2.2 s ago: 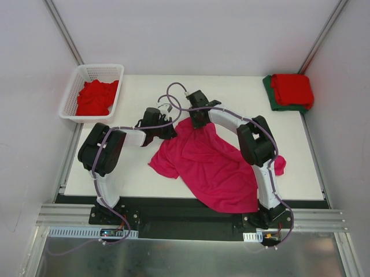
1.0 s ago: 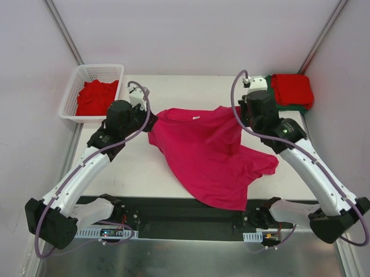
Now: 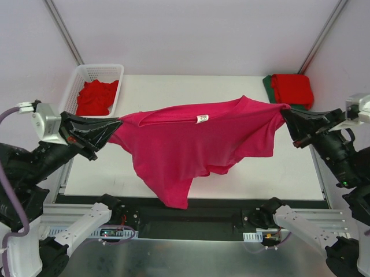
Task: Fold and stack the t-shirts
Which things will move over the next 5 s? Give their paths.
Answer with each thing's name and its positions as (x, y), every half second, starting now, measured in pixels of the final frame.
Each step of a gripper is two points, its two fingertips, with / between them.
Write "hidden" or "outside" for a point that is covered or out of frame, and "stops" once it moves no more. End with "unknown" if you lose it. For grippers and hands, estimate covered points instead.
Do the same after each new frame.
pink t-shirt: (195, 140) (207, 155) (204, 177) (193, 165) (195, 165) (195, 152) (196, 148) (196, 147) (197, 153) stops
robot's left gripper: (121, 117)/(122, 117) (102, 131)/(102, 132) (94, 147)/(94, 148) (150, 106)/(150, 106) (171, 106)/(171, 106) (173, 82)/(173, 82) (175, 84)/(175, 84) (175, 82)/(177, 83) (161, 81)/(177, 88) (163, 90)/(182, 97) (173, 145)/(189, 153)
robot's right gripper: (284, 107)/(284, 107) (314, 116)/(315, 116) (313, 132)/(313, 132) (248, 105)/(248, 105) (232, 106)/(232, 106) (238, 96)/(238, 96) (241, 97)/(241, 97) (248, 96)/(248, 96) (245, 99)/(262, 98) (236, 100)/(252, 100) (218, 118)/(218, 118)

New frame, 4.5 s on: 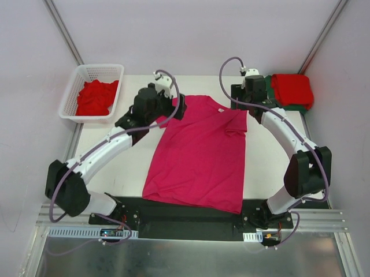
pink t-shirt: (197, 153) (197, 153) (197, 153) (198, 152) (198, 152) (201, 152) (204, 150) stops
robot's left gripper: (166, 98)/(186, 105) (174, 149)/(189, 157) (188, 169)/(201, 175) (192, 173)/(205, 179) (188, 180)/(201, 185) (170, 180)/(183, 182) (159, 170)/(172, 171) (169, 159)/(181, 161) (193, 170)/(203, 172) (214, 186)/(220, 188) (214, 190)/(214, 190)
robot's right gripper: (233, 103)/(248, 102) (215, 118)/(215, 118) (199, 124)/(199, 124) (198, 129)/(198, 129) (200, 129)/(200, 129) (208, 126)/(208, 126) (218, 127)/(218, 127) stops

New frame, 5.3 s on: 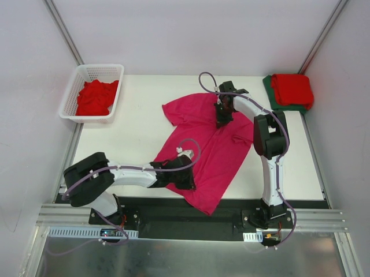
pink t-shirt: (205, 148) (207, 143) (211, 147) (211, 147) (210, 147) (211, 147) (211, 147) (212, 151) (214, 155) stops
robot's left gripper: (194, 187)/(195, 187) (172, 173)/(172, 173) (157, 158)/(158, 158) (153, 145)/(153, 145) (170, 146)/(170, 146) (184, 175)/(184, 175) (187, 172)/(187, 172) (165, 164)/(166, 164) (155, 154)/(155, 154) (155, 147)/(155, 147) (154, 153)/(154, 153)
robot's right gripper: (218, 127)/(218, 127) (227, 132)/(227, 132) (232, 144)/(232, 144) (229, 152)/(229, 152) (220, 119)/(220, 119) (221, 121)/(221, 121) (222, 126)/(222, 126) (229, 134)/(229, 134) (234, 146)/(234, 146) (230, 128)/(232, 128) (206, 116)/(218, 114)

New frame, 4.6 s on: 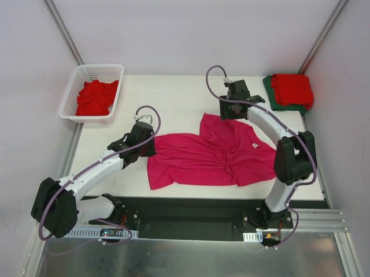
robot's left gripper: (154, 149)/(154, 149) (153, 154)/(154, 154) (154, 156)/(154, 156) (154, 157)/(155, 157) stops
robot's right gripper: (222, 118)/(231, 117) (203, 118)/(214, 115) (199, 118)/(209, 115) (197, 116)/(206, 113) (199, 116)/(207, 114) (199, 116)/(209, 113) (199, 111)/(209, 107) (199, 112)/(209, 109) (200, 114)/(210, 111) (203, 114)/(208, 112) (206, 114)/(206, 114)

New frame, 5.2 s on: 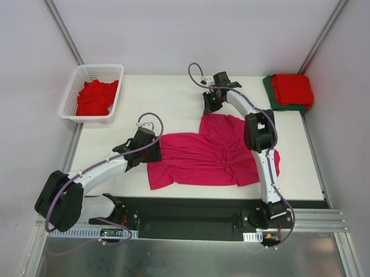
robot's left gripper: (150, 156)/(161, 156) (137, 141)/(153, 139) (139, 140)/(153, 136) (144, 137)/(155, 130) (144, 141)/(154, 133) (146, 142)/(155, 134) (147, 141)/(156, 133) (147, 136)/(155, 128) (149, 130)/(154, 125) (150, 124)/(153, 121) (150, 123)/(153, 120)

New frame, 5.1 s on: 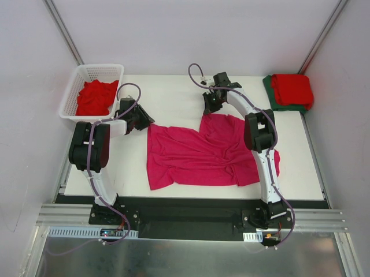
pink t-shirt: (213, 154) (213, 154) (212, 151) (211, 148) (210, 145) (217, 139) (228, 138) (227, 148) (223, 159) (223, 165) (223, 170)
robot's left gripper: (150, 123)/(153, 120) (152, 122)/(152, 122) (147, 116)/(147, 116) (139, 111)/(139, 111) (131, 116)/(132, 116) (125, 111)/(125, 111) (107, 105)/(107, 105) (91, 119)/(91, 119) (81, 121)/(82, 121) (107, 109)/(107, 109) (40, 167)/(40, 168)
robot's right gripper: (206, 114)/(206, 114) (206, 114)/(206, 114) (218, 104)/(218, 104) (236, 85)/(236, 85) (276, 89)/(276, 89) (307, 91)/(308, 91) (328, 99)/(328, 99) (350, 111)/(350, 111) (349, 113)/(349, 113) (295, 93)/(295, 93) outside

